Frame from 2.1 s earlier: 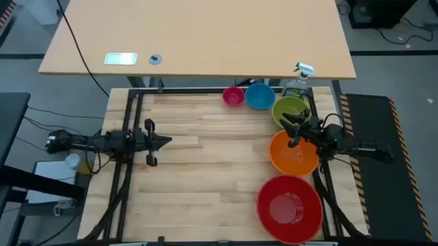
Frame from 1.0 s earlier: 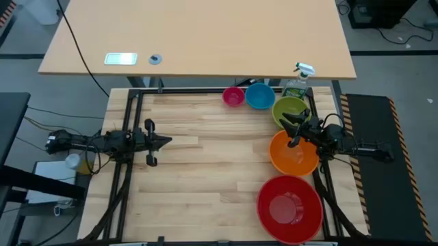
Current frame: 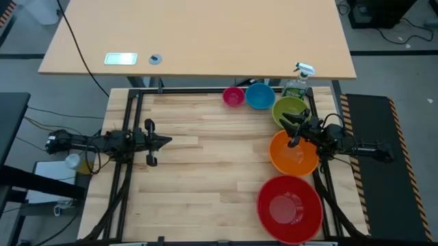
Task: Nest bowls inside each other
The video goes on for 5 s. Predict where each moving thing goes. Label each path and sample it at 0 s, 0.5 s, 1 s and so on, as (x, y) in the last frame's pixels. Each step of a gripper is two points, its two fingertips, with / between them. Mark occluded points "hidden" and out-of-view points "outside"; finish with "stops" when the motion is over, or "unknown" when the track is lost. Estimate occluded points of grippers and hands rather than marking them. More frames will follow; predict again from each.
orange bowl: (294, 153) (294, 153) (294, 153) (294, 153) (294, 153) (294, 152) (294, 152) (293, 152) (291, 152) (287, 154) (277, 154)
robot's left gripper: (172, 139)/(172, 139) (172, 139)/(172, 139) (167, 134)/(167, 134) (166, 133)/(166, 133) (168, 129)/(168, 129) (169, 120)/(171, 124) stops
robot's right gripper: (280, 119)/(282, 114) (280, 119)/(282, 114) (280, 119)/(282, 114) (289, 113)/(292, 107) (274, 111)/(278, 105) (278, 132)/(277, 125) (264, 125)/(263, 117) (277, 137)/(274, 130) (275, 140)/(271, 134) (271, 138)/(271, 138) (266, 131)/(266, 131)

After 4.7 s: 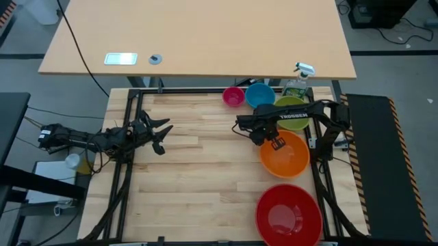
orange bowl: (284, 154) (272, 153) (261, 152) (281, 191) (288, 216) stops
robot's right gripper: (271, 136)/(270, 135) (258, 127)/(258, 126) (258, 131)/(257, 130) (279, 168)/(278, 167) (289, 193)/(289, 193) (295, 192)/(295, 190) (299, 192)/(301, 185) (291, 155)/(293, 149) (286, 131)/(290, 123) (285, 129)/(288, 123) (286, 132)/(287, 132)

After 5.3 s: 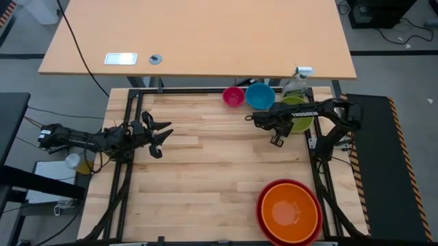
green bowl: (296, 114) (295, 115) (286, 137) (293, 180) (296, 203) (294, 209) (291, 211) stops
robot's right gripper: (287, 132)/(287, 131) (288, 133)/(288, 132) (282, 160)/(282, 160) (294, 207)/(294, 206) (299, 232)/(299, 231) (296, 233)/(296, 228) (274, 211)/(275, 205) (253, 152)/(253, 146) (252, 121)/(255, 113) (261, 112)/(263, 105) (264, 108)/(265, 105)

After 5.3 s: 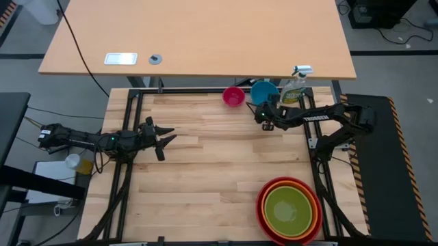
blue bowl: (265, 94) (258, 103) (254, 122) (258, 146) (265, 170) (276, 188) (285, 196) (292, 204) (290, 210) stops
robot's right gripper: (265, 107)/(265, 107) (259, 114)/(259, 114) (256, 134)/(256, 134) (263, 158)/(263, 158) (269, 186)/(269, 186) (285, 206)/(285, 206) (300, 216)/(300, 216) (294, 223)/(294, 222) (296, 230)/(297, 223) (268, 189)/(270, 183) (251, 152)/(253, 147)

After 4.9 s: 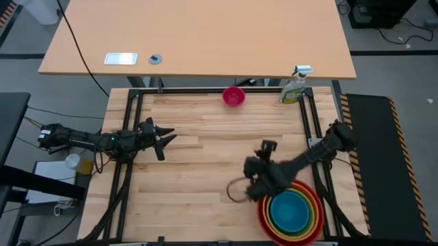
small pink bowl: (233, 96) (233, 96) (233, 96) (233, 96) (233, 96) (233, 96) (233, 96) (234, 96) (234, 98) (234, 109) (235, 119)
robot's right gripper: (254, 157)/(256, 151) (234, 135)/(237, 130) (212, 120)/(214, 116) (207, 103)/(210, 98) (217, 101)/(222, 95) (226, 108)/(230, 102) (229, 109)/(231, 104) (232, 110)/(233, 105) (233, 108)/(233, 106) (232, 108)/(232, 108) (228, 120)/(228, 120)

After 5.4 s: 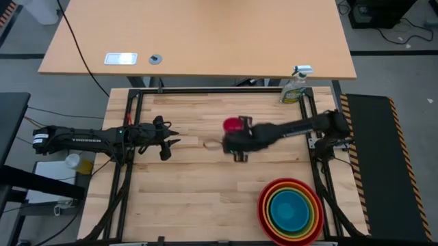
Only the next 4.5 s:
small pink bowl: (235, 128) (261, 164) (282, 194) (284, 199) (285, 204) (287, 208) stops
robot's left gripper: (179, 134)/(180, 140) (181, 131)/(183, 137) (183, 129)/(184, 134) (183, 128)/(185, 133) (184, 126)/(186, 131) (183, 131)/(183, 137) (171, 126)/(171, 132) (171, 128)/(172, 133) (171, 130)/(172, 136) (172, 133)/(173, 139)
robot's right gripper: (236, 136)/(236, 136) (262, 184)/(262, 184) (293, 208)/(293, 208) (295, 214)/(295, 213) (296, 225)/(295, 219) (280, 194)/(280, 189) (267, 158)/(266, 155) (271, 138)/(271, 135) (272, 135)/(272, 132) (272, 131)/(273, 128)

